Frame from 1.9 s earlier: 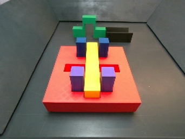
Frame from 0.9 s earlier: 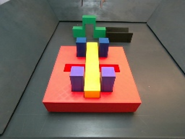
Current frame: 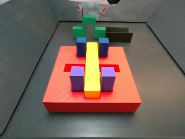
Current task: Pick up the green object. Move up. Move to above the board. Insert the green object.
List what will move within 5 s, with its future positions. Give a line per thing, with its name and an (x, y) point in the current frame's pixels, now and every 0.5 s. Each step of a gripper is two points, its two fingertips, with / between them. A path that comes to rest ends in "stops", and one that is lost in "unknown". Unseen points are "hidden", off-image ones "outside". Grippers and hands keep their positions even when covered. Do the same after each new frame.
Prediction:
green arch-shaped block: (89, 28) (89, 28) (89, 28) (89, 26) (89, 26) (88, 25) (89, 18) (89, 9) hidden hidden hidden
gripper: (99, 19)/(82, 17) (99, 24)/(82, 22) (98, 24)/(81, 22) (93, 23)/(85, 22) (93, 21)/(85, 20) (92, 22)/(84, 21) (93, 14)/(85, 13) outside outside outside outside

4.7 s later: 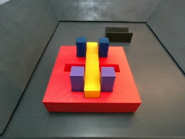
green arch-shaped block: hidden hidden (103, 0) (115, 6) (111, 25) (100, 36) (93, 39) (95, 41) (95, 44) (94, 46) (94, 46)
gripper: outside outside outside outside (122, 18)/(105, 19) (108, 31)/(93, 32) (97, 34)/(81, 34) (104, 34)/(89, 35) (102, 40)/(87, 40) stops

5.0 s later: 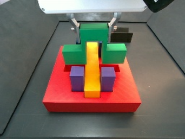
green arch-shaped block: (94, 46) (95, 45) (93, 41) (91, 44) (91, 46) (91, 47) (92, 48) (93, 50) (94, 51) (93, 52) (92, 53)
gripper: (101, 40)/(86, 40) (101, 40)/(86, 40) (99, 35)/(84, 36) (98, 37)/(83, 38) (97, 40)/(83, 40) (100, 40)/(85, 41) (99, 42)/(84, 42) (99, 46)/(85, 46) (101, 46)/(86, 46) (100, 46)/(86, 46) (99, 48)/(85, 48)

